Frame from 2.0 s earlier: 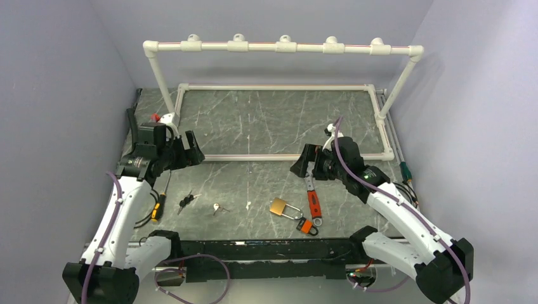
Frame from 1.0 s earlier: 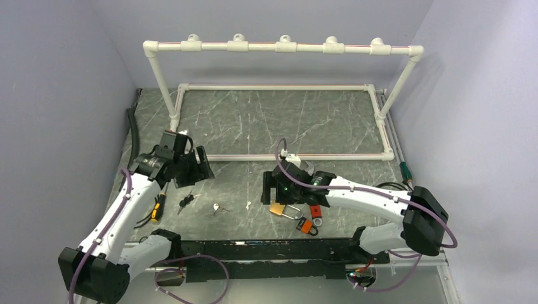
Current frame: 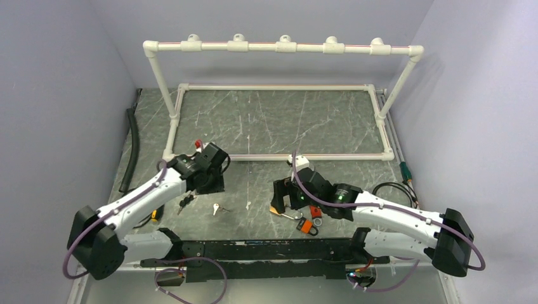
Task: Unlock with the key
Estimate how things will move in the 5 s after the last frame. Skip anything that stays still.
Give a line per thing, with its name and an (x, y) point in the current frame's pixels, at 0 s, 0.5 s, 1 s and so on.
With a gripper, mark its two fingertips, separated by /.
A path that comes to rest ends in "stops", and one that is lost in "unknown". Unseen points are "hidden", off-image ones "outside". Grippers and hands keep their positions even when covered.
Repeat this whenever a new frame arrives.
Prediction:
silver keys on ring: (219, 208) (219, 208) (219, 208) (220, 209) (222, 209) (224, 210) (228, 210) (235, 211) (235, 212) (235, 214) (239, 216)
robot's left gripper: (207, 191)/(220, 189) (174, 172)/(190, 171) (161, 172)/(178, 171) (161, 171)/(178, 169) (160, 171)/(177, 169) (162, 171)/(178, 170) (177, 172)/(192, 173) (193, 173)/(207, 176) (197, 172)/(210, 176) (202, 173)/(215, 178) (224, 180)/(233, 187)
robot's right gripper: (272, 203)/(293, 194) (233, 203)/(246, 189) (216, 202)/(223, 195) (217, 208)/(221, 203) (219, 208)/(220, 207) (224, 210)/(224, 210) (229, 210)/(229, 209) (234, 211)/(235, 211) (234, 211)/(234, 211) (234, 212)/(234, 211) (242, 213)/(242, 213)

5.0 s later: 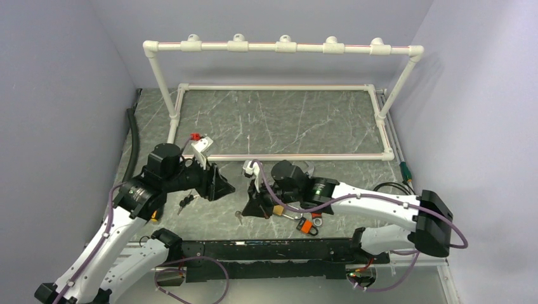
silver keys on ring: (240, 216) (246, 220) (249, 218) (246, 210) (247, 208) (247, 206) (245, 203) (246, 193) (246, 182) (247, 176) (246, 171)
robot's left gripper: (226, 180)/(235, 188) (240, 184)/(243, 194) (242, 192)/(242, 201) (244, 193)/(245, 200) (246, 196)/(247, 202) (247, 197)/(247, 200) (245, 196)/(245, 196) (242, 182)/(242, 182) (242, 170)/(242, 170) stops
robot's right gripper: (243, 213)/(243, 213) (250, 218)/(250, 218) (251, 213)/(251, 213) (249, 207)/(249, 207) (249, 204)/(249, 204) (249, 202)/(249, 202) (247, 200)/(257, 186) (253, 204)/(259, 188) (245, 195)/(250, 182) (242, 181)/(245, 174) (243, 175)/(243, 175)

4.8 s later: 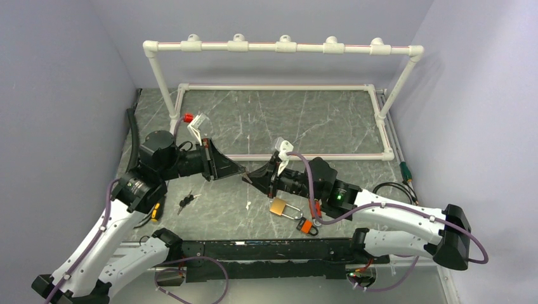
silver keys on ring: (247, 175) (245, 162) (241, 168) (244, 175) (241, 185) (244, 185) (245, 182) (242, 181) (241, 180) stops
robot's left gripper: (244, 168)/(244, 168) (236, 169)/(243, 172) (223, 170)/(235, 174) (218, 174)/(230, 179) (206, 167)/(224, 168) (222, 172)/(233, 176) (237, 174)/(240, 177) (236, 171)/(241, 175) (241, 173)/(245, 177) (243, 177)/(243, 179) (242, 178)/(243, 178)
robot's right gripper: (242, 177)/(243, 177) (243, 168)/(244, 167) (234, 170)/(234, 169) (248, 168)/(248, 168) (247, 170)/(247, 170) (254, 175)/(254, 175) (244, 172)/(244, 172) (242, 171)/(242, 170) stops

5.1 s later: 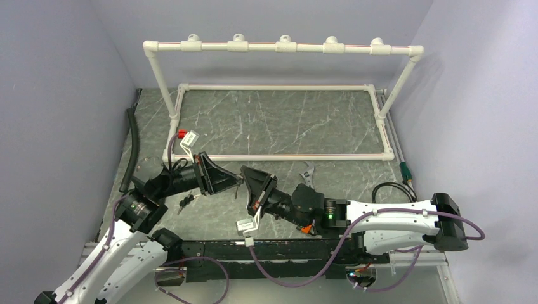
silver keys on ring: (238, 183) (235, 186) (227, 184) (219, 190) (221, 189) (221, 188) stops
brass padlock: hidden hidden (285, 209) (285, 209) (285, 209) (285, 209) (285, 209) (284, 209) (275, 202) (271, 199) (271, 197)
robot's left gripper: (242, 178)/(242, 179) (238, 180)/(238, 181) (230, 183)/(231, 184) (223, 186)/(224, 187) (223, 187)/(225, 188) (224, 186)/(225, 187) stops
robot's right gripper: (241, 168)/(241, 168) (249, 177)/(249, 165) (258, 166)/(273, 142) (276, 159)/(291, 160) (273, 187)/(290, 197) (269, 196)/(285, 204) (268, 198)/(285, 204) (271, 202)/(286, 205) (265, 201)/(276, 198) (257, 197)/(274, 184) (261, 191)/(285, 199)

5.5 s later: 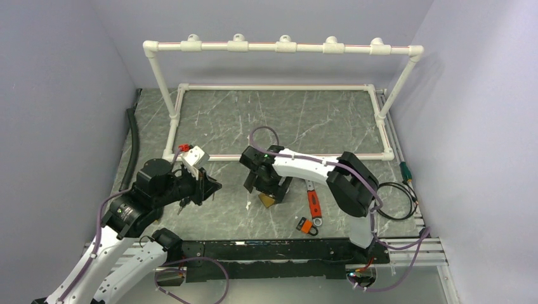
silver keys on ring: (217, 186) (217, 186) (217, 186) (217, 186) (217, 186) (218, 186) (223, 187) (234, 183) (250, 175) (254, 172) (255, 171)
brass padlock: (271, 196) (272, 196) (273, 196) (277, 196) (277, 196) (279, 196) (278, 181) (275, 165) (270, 155) (269, 150) (266, 148)
robot's left gripper: (220, 183)/(221, 184) (220, 183)/(221, 184) (220, 183)/(221, 184) (219, 183)/(221, 184) (220, 183)/(221, 184) (220, 183)/(221, 184) (221, 184)/(222, 185) (238, 181)/(239, 182) (250, 177)/(251, 178) (254, 174)/(255, 174) (256, 174)/(256, 174)
robot's right gripper: (253, 191)/(275, 202) (260, 195)/(281, 206) (265, 195)/(282, 201) (268, 194)/(289, 204) (271, 192)/(290, 206) (277, 196)/(285, 202) (275, 188)/(286, 196) (269, 161)/(280, 171) (264, 154)/(274, 164) (263, 148)/(273, 158) (258, 146)/(267, 156)

